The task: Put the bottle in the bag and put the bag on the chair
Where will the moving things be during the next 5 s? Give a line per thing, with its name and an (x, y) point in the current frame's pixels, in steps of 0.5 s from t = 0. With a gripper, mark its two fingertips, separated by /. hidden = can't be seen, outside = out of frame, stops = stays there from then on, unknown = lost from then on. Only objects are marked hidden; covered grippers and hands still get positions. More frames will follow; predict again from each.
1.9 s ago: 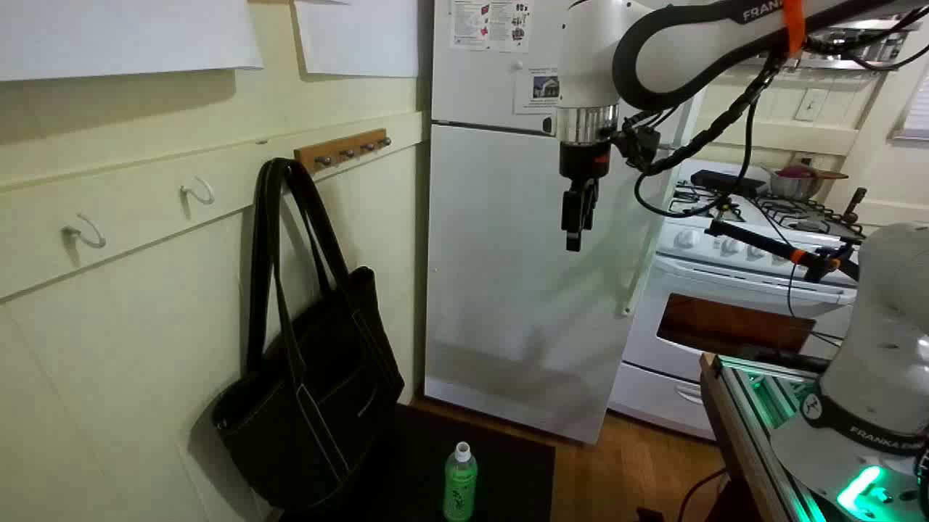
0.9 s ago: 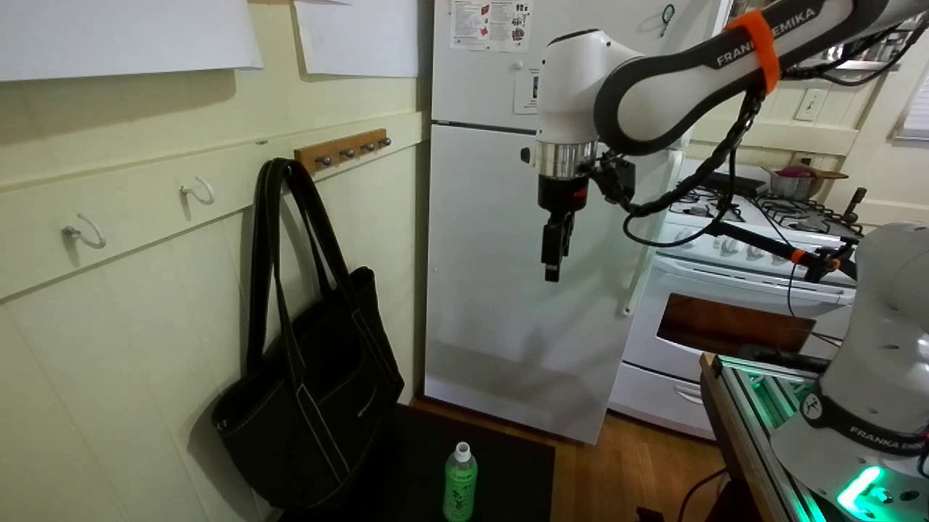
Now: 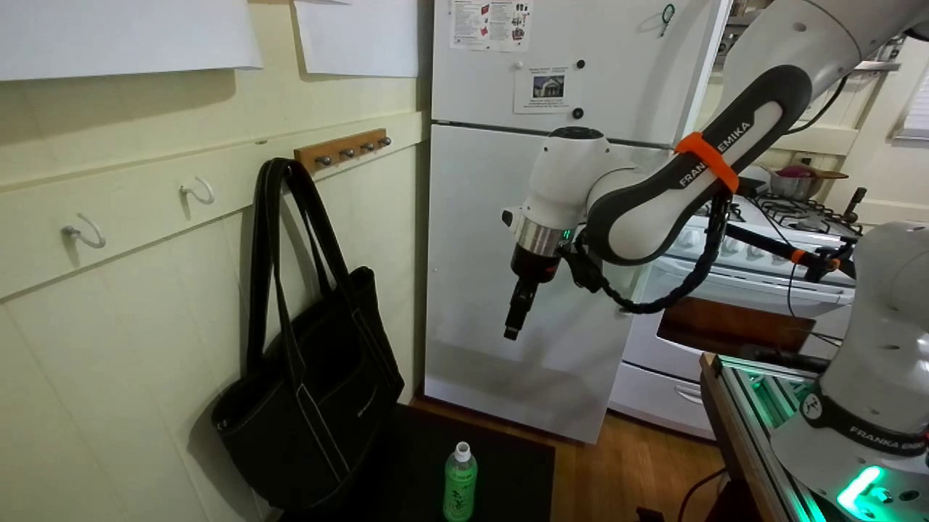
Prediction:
gripper: (519, 308)/(510, 337) (515, 332)/(508, 362) (500, 382)/(495, 415) (481, 405)/(476, 440) (478, 407)/(473, 442) (482, 421)/(478, 457) (472, 426)/(467, 463) (462, 435)/(458, 466) (457, 445)/(454, 465) stops

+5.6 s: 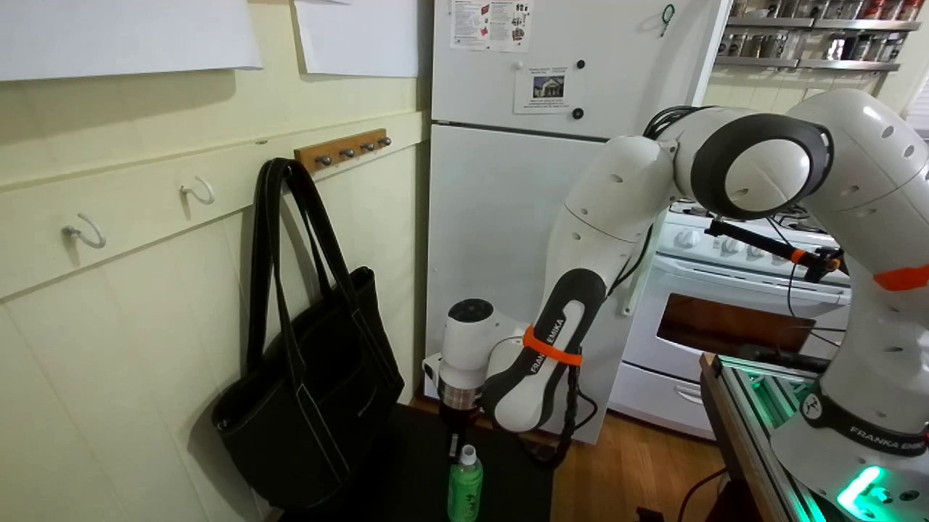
green plastic bottle: (464, 489) (464, 489) (464, 489) (464, 489) (464, 489) (464, 488) (458, 476) (453, 457) (453, 409) (439, 356) (414, 323)
gripper: (454, 453)/(453, 461) (455, 449)/(454, 460) (467, 441)/(463, 474) (472, 452)/(470, 470) (473, 445)/(470, 472) (472, 449)/(471, 468) (470, 446)/(469, 462) (459, 422)/(459, 438) (459, 369)/(461, 385) (445, 317)/(448, 333) (419, 284)/(423, 299)

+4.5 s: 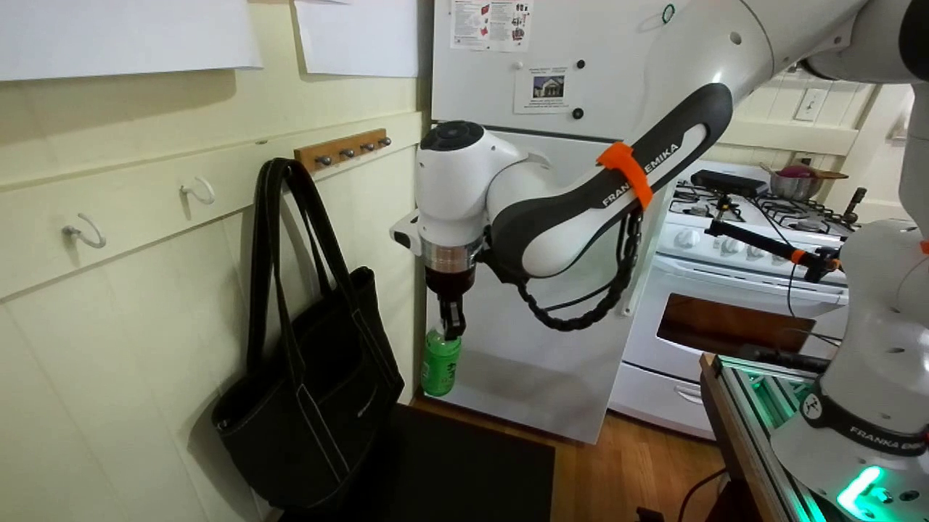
green plastic bottle: (441, 358) (415, 323) (408, 319) (379, 305) (365, 316) (350, 330) (351, 342) (352, 349) stops
gripper: (447, 320)/(450, 336) (420, 285)/(425, 301) (415, 283)/(419, 298) (392, 265)/(396, 281) (376, 278)/(382, 294) (361, 291)/(368, 305) (359, 304)/(367, 318) (376, 312)/(385, 325) (385, 309)/(394, 321) (366, 307)/(383, 331) (357, 304)/(377, 335)

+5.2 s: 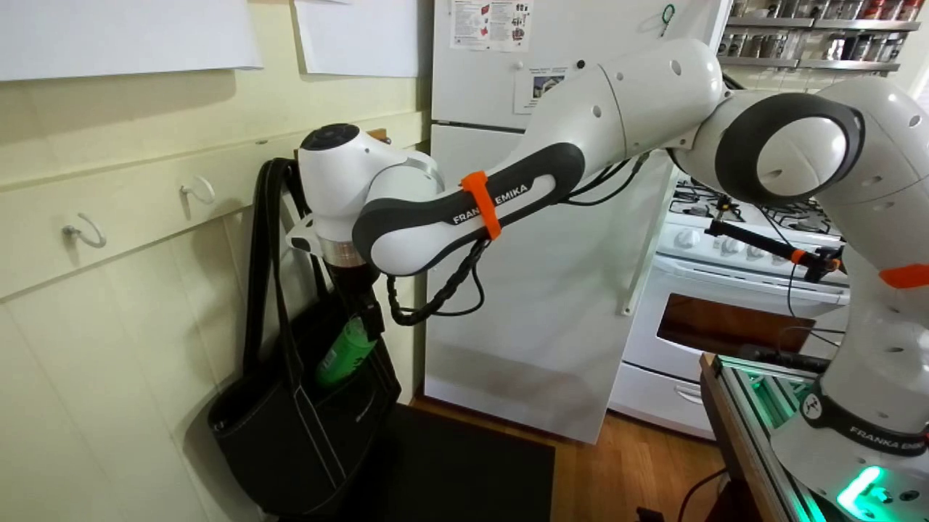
green plastic bottle: (347, 349) (346, 347) (346, 345) (346, 342) (350, 341) (351, 342) (343, 350) (335, 357) (330, 362) stops
gripper: (359, 301)/(374, 335) (376, 301)/(378, 337) (382, 312)/(379, 331) (375, 309)/(372, 320) (378, 311)/(375, 322) (388, 307)/(386, 317) (368, 304)/(366, 314) (359, 319)/(357, 329) (350, 312)/(346, 338) (350, 287)/(344, 323) (344, 285)/(337, 322)

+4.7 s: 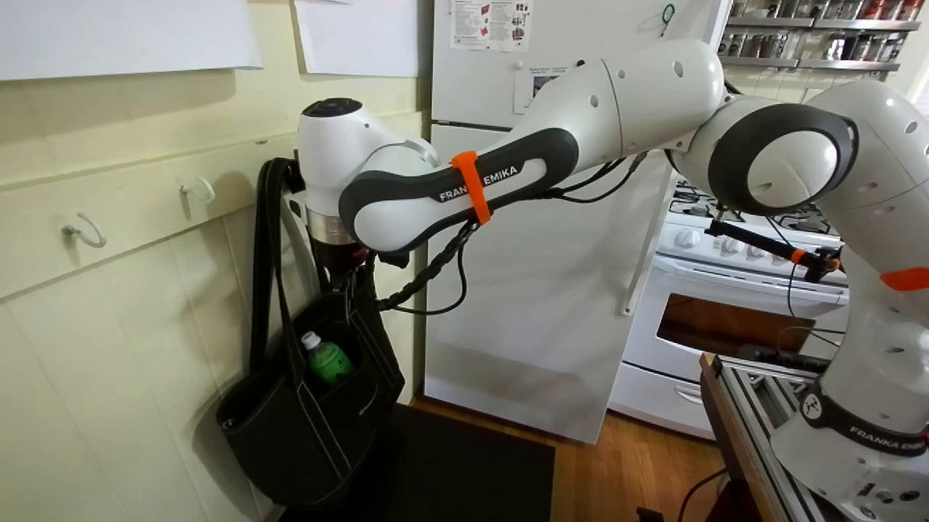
green plastic bottle: (330, 362) (330, 362) (330, 362) (330, 362) (330, 362) (330, 362) (334, 355) (341, 345) (347, 335) stops
gripper: (350, 288)/(343, 324) (329, 281)/(318, 317) (289, 271)/(267, 308) (280, 253)/(254, 288) (278, 244)/(252, 274) (271, 244)/(263, 254) (275, 238)/(273, 240) (284, 217)/(283, 219) (288, 200)/(286, 202) (287, 198)/(285, 200) (294, 188)/(292, 190)

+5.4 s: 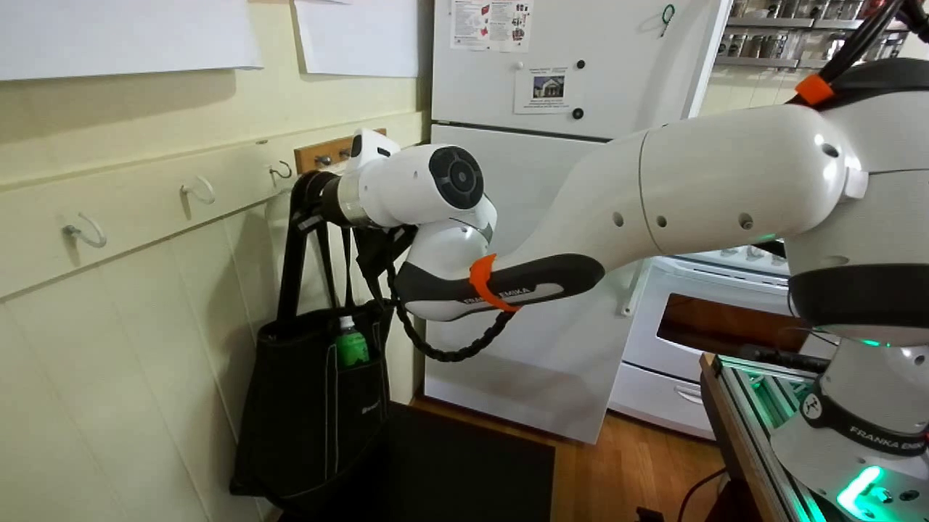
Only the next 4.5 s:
green plastic bottle: (353, 351) (362, 373) (364, 386) (364, 397) (363, 411) (363, 421) stops
black tote bag: (314, 378) (324, 398) (332, 412) (337, 422) stops
gripper: (304, 212)/(302, 213) (315, 240)/(314, 241) (311, 263)/(310, 265) (297, 277)/(296, 279) (295, 274)/(285, 290) (306, 260)/(283, 298) (313, 272)/(283, 310) (330, 290)/(301, 329) (354, 306)/(330, 347) (397, 305)/(375, 345)

